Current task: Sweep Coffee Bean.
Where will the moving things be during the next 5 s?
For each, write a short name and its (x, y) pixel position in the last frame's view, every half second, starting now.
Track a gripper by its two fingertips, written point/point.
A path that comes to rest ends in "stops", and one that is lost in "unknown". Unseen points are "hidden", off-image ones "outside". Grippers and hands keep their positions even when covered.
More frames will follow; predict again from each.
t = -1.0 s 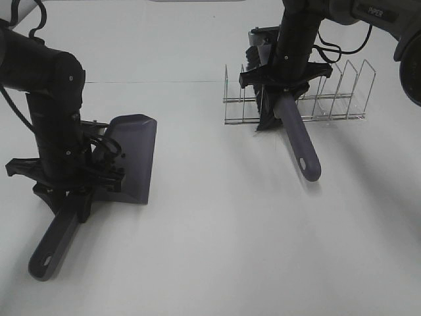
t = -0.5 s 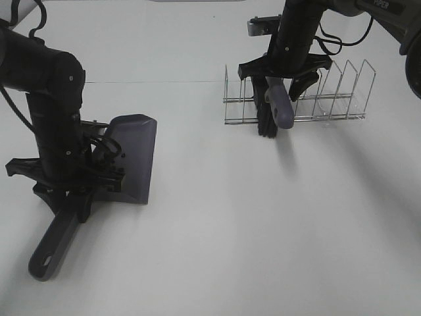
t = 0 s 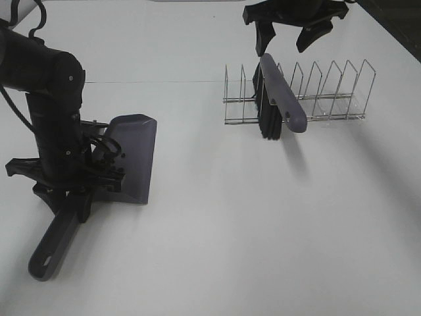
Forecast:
purple-gray dustpan: (105, 180) (99, 161) (71, 145) (57, 148) (57, 152) (58, 154) stops
pile of coffee beans: (107, 166) (101, 146) (71, 134) (56, 139) (55, 143) (56, 147) (58, 150) stops
left gripper: (58, 215)/(84, 221) (54, 199)/(80, 204) (26, 187)/(52, 190) (15, 192)/(41, 194) (10, 180)/(38, 182) (5, 165)/(36, 166) (0, 149)/(34, 150) (0, 96)/(3, 97) outside outside outside
right gripper: (260, 56)/(300, 52) (275, 14)/(322, 11) (322, 6)/(371, 4) (358, 32)/(410, 30) (359, 42)/(413, 39) (351, 46)/(408, 42) (343, 51)/(403, 46) (388, 65)/(420, 62) (399, 102)/(420, 100) (420, 149)/(420, 146) outside

